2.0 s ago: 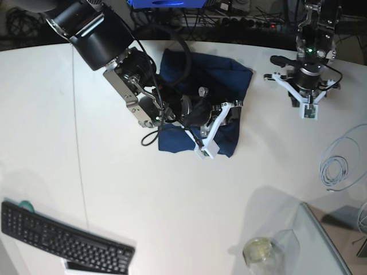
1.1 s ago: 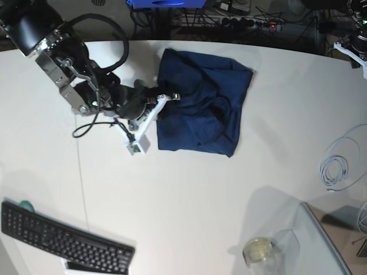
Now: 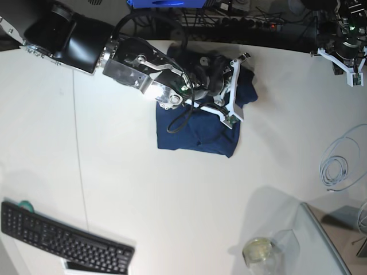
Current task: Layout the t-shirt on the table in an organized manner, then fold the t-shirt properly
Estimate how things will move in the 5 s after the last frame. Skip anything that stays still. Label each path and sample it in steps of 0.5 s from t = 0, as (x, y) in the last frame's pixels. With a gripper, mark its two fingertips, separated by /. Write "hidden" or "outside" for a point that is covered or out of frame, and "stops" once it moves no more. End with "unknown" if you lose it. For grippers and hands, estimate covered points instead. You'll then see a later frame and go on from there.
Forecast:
robot's left gripper: (337, 72)/(337, 72) (338, 71)/(338, 71) (337, 71)/(337, 71) (337, 70)/(337, 70) (337, 69)/(337, 69) (297, 113)/(297, 113) (266, 153)/(240, 150) (251, 145)/(238, 144) (255, 146)/(255, 146) (265, 101)/(265, 101) (255, 76)/(255, 76)
robot's right gripper: (237, 86)/(236, 86) (207, 118)/(207, 118) (180, 119)/(180, 119) (214, 134)/(214, 134) (225, 173)/(225, 173) (168, 163)/(168, 163) (132, 153)/(132, 153) (132, 151)/(132, 151) (140, 139)/(139, 139) (166, 87)/(166, 88) (179, 64)/(179, 65)

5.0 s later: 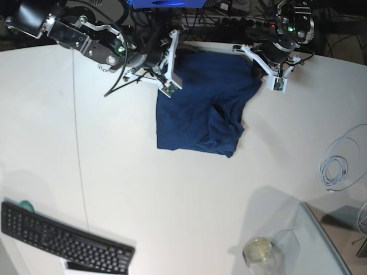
navy blue t-shirt: (204, 100) (203, 100) (201, 100) (200, 100) (200, 100) (200, 105) (201, 107) (201, 107) (201, 107) (196, 108) (183, 114)
robot's left gripper: (255, 76)/(255, 76) (260, 87)/(260, 87) (253, 75)/(253, 75) (260, 109)/(260, 109) (238, 153)/(238, 153) (237, 147)/(237, 147) (249, 186)/(249, 186) (279, 127)/(247, 128) (251, 117)/(222, 117) (226, 119)/(224, 119) (206, 137)/(205, 135)
robot's right gripper: (179, 64)/(179, 65) (180, 66)/(180, 66) (161, 72)/(161, 72) (154, 103)/(154, 103) (166, 162)/(166, 162) (135, 150)/(135, 150) (136, 153)/(136, 153) (125, 146)/(125, 146) (129, 137)/(128, 137) (101, 135)/(101, 135) (74, 134)/(73, 134)

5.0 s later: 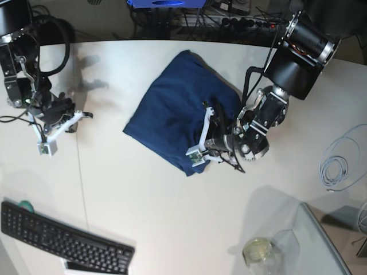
navy blue t-shirt: (183, 114) (164, 122) (153, 117) (153, 117) (156, 113) stops
robot's left gripper: (206, 137)/(205, 135) (171, 147)/(171, 145) (154, 142)/(154, 140) (154, 148)/(152, 138) (154, 189)/(153, 160) (186, 177)/(186, 177) (204, 97)/(204, 97) (212, 87)/(212, 87) (210, 119)/(210, 119) (213, 109)/(213, 109) (231, 121)/(231, 121)
robot's right gripper: (74, 134)/(73, 134) (60, 125)/(60, 124) (61, 124)/(60, 124) (61, 125)/(60, 125) (61, 124)/(61, 124) (75, 131)/(75, 131) (121, 115)/(121, 115) (119, 99)/(119, 99) (120, 154)/(119, 154) (114, 145)/(113, 145) (107, 157)/(107, 157)

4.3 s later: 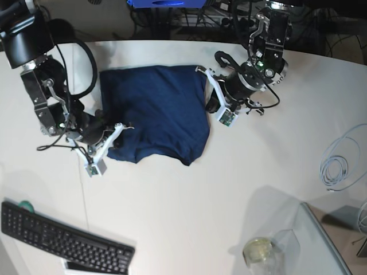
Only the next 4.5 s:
navy blue t-shirt: (156, 112) (156, 113) (156, 113) (155, 113) (151, 116) (147, 119) stops
robot's left gripper: (210, 111)/(210, 111) (216, 113)/(216, 113) (230, 120)/(230, 120) (243, 101)/(243, 101) (240, 111)/(240, 111) (227, 145)/(227, 145) (245, 54)/(245, 54) outside outside outside
robot's right gripper: (121, 148)/(121, 148) (112, 147)/(112, 147) (108, 167)/(107, 167) (118, 159)/(118, 159) (113, 162)/(113, 162) (85, 164)/(85, 164) (67, 99)/(67, 99) (93, 10)/(92, 10) outside (75, 5)/(75, 5)

